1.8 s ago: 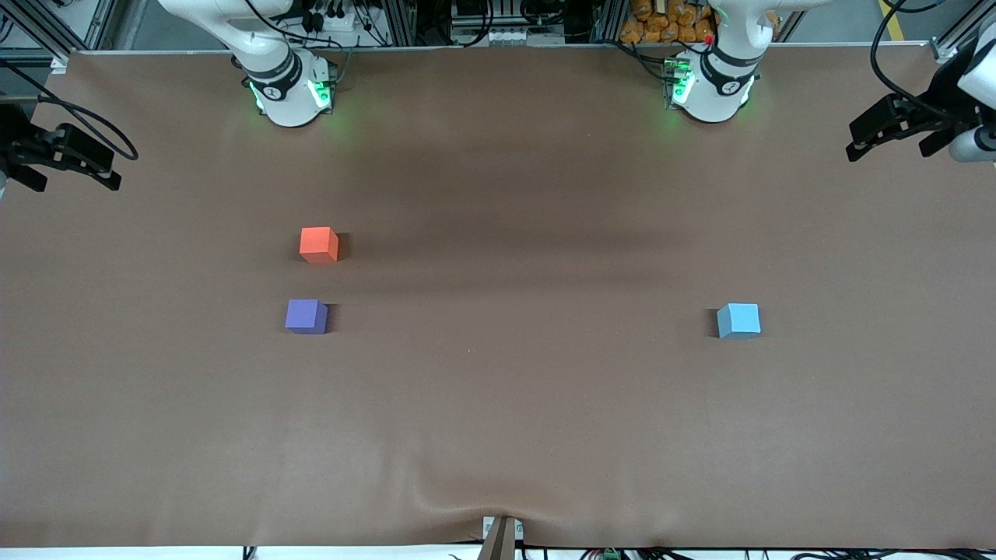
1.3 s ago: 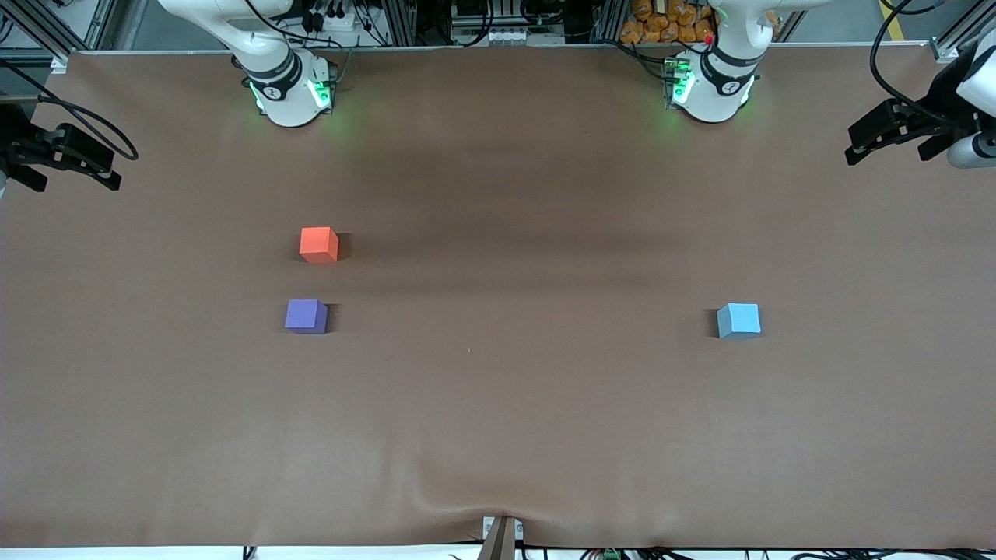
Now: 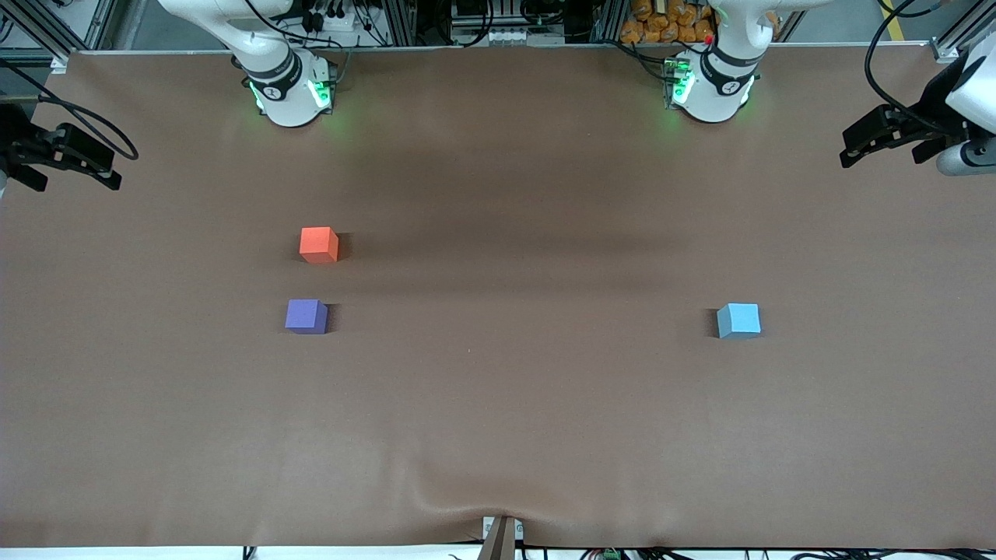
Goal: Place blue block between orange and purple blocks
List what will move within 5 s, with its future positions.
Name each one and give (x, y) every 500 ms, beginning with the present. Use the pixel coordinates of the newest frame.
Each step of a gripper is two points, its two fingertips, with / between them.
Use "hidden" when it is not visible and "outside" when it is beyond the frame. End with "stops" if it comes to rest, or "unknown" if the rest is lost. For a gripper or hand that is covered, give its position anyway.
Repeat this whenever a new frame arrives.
robot's left gripper: (846, 162)/(912, 157) (845, 162)/(912, 157) (845, 163)/(911, 158) (835, 170)/(899, 165) (801, 222)/(855, 217) (759, 262)/(806, 258) (734, 294)/(776, 293) (724, 306)/(765, 306) (720, 317)/(760, 316) (719, 321)/(756, 320) (722, 323)/(747, 325)

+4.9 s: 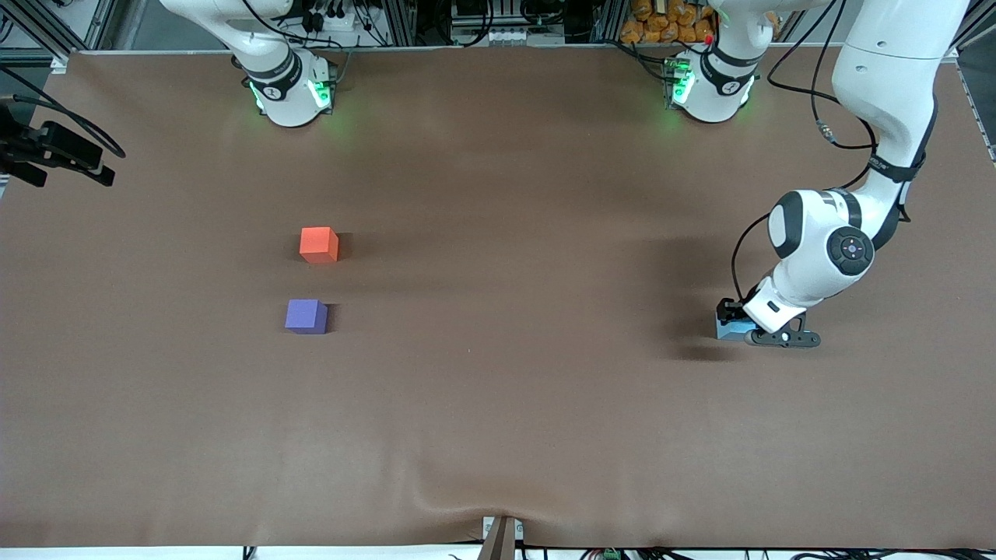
light blue block: (738, 320) (686, 317) (625, 307) (553, 288) (480, 270) (436, 258) stops
robot's left gripper: (723, 322)/(747, 324) (687, 318)/(712, 323) (598, 298)/(623, 302) (494, 272)/(518, 272) (433, 255)/(456, 255) (405, 249)/(445, 248) (438, 261)/(486, 254) (595, 287)/(649, 271) (754, 280)/(810, 263) (809, 256)/(866, 241) (856, 240)/(916, 226)
robot's right gripper: (48, 181)/(110, 180) (47, 181)/(110, 180) (47, 181)/(110, 180) (50, 182)/(112, 181) (61, 182)/(121, 181) (75, 192)/(134, 192) (151, 210)/(204, 204) (262, 222)/(312, 217) (371, 240)/(415, 237) (404, 252)/(445, 249) (404, 255)/(445, 252)

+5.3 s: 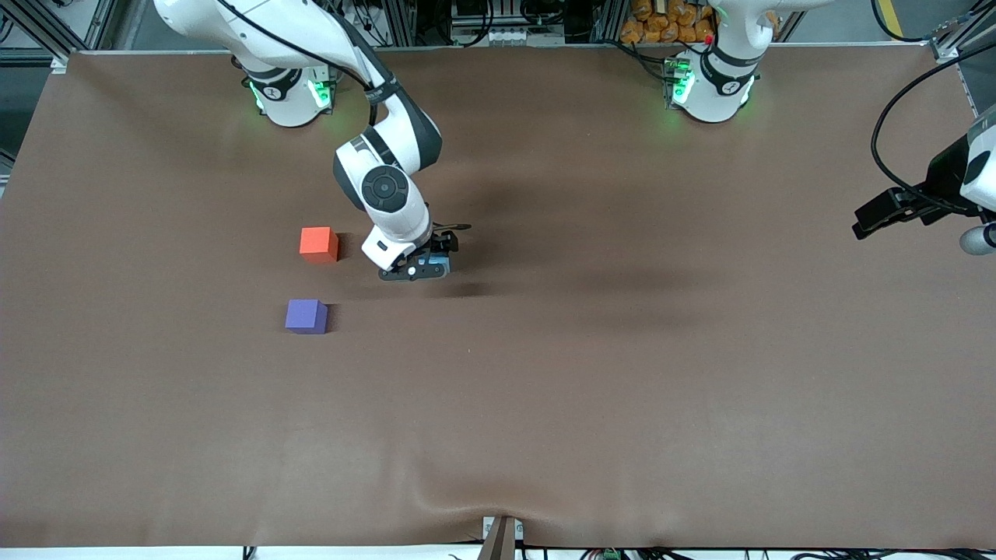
light blue block: (434, 255) (434, 255) (394, 264) (313, 273) (287, 274) (293, 274) (304, 275) (309, 278) stops
robot's left gripper: (859, 234)/(920, 220) (861, 231)/(922, 218) (863, 231)/(925, 221) (884, 232)/(947, 221) (867, 228)/(930, 220) (847, 217)/(912, 212) (843, 203)/(909, 199) (846, 203)/(912, 198) (857, 204)/(922, 197) stops
robot's right gripper: (404, 256)/(444, 253) (414, 255)/(448, 253) (391, 256)/(416, 257) (293, 270)/(318, 272) (269, 268)/(292, 272) (278, 269)/(301, 272) (289, 270)/(311, 271) (295, 273)/(317, 275) (297, 275)/(319, 277) (299, 277)/(320, 279) (289, 276)/(323, 279)

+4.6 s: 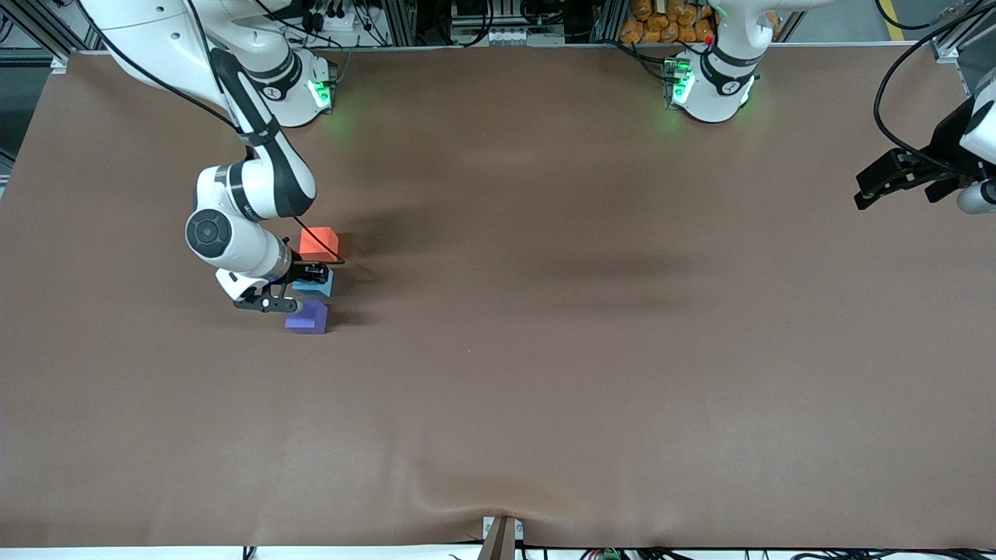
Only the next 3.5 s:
robot's left gripper: (861, 204)/(926, 197) (861, 206)/(926, 199) (864, 206)/(929, 199) (861, 206)/(927, 199) (846, 190)/(913, 185) (847, 182)/(913, 177) (847, 175)/(914, 170) (844, 171)/(912, 167)
robot's right gripper: (299, 278)/(320, 279) (284, 273)/(323, 276) (223, 274)/(269, 280) (110, 246)/(165, 256) (35, 181)/(102, 187) (35, 165)/(101, 171) (26, 165)/(97, 171) (24, 166)/(95, 171)

